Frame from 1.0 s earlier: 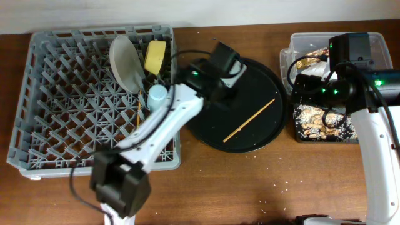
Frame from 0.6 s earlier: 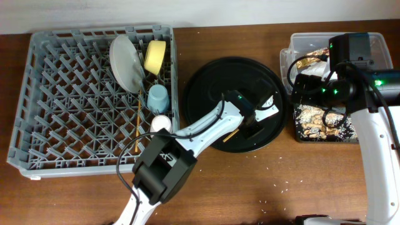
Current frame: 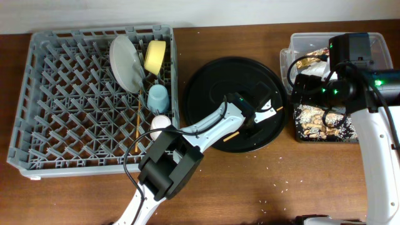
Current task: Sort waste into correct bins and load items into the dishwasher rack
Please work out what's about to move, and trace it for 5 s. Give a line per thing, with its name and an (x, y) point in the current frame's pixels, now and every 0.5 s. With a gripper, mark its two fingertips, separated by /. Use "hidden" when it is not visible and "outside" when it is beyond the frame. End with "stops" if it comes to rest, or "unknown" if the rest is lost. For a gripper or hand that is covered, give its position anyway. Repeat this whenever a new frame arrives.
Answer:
wooden chopstick: (253, 124) (189, 64) (133, 92) (140, 120) stops
robot's left gripper: (248, 125)/(248, 125) (193, 67)/(193, 67) (134, 96)/(134, 96) (127, 104)/(142, 103) (92, 81)/(131, 76) (96, 80)/(135, 75) (96, 80)/(135, 75) (96, 80)/(135, 75) (87, 79)/(127, 74) (87, 129)/(124, 127) (92, 145)/(127, 143)
robot's right gripper: (295, 94)/(331, 102) (295, 94)/(331, 102) (295, 94)/(331, 103) (295, 94)/(331, 103) (295, 94)/(331, 102) (297, 97)/(335, 105) (284, 127)/(316, 128) (277, 136)/(307, 135) stops

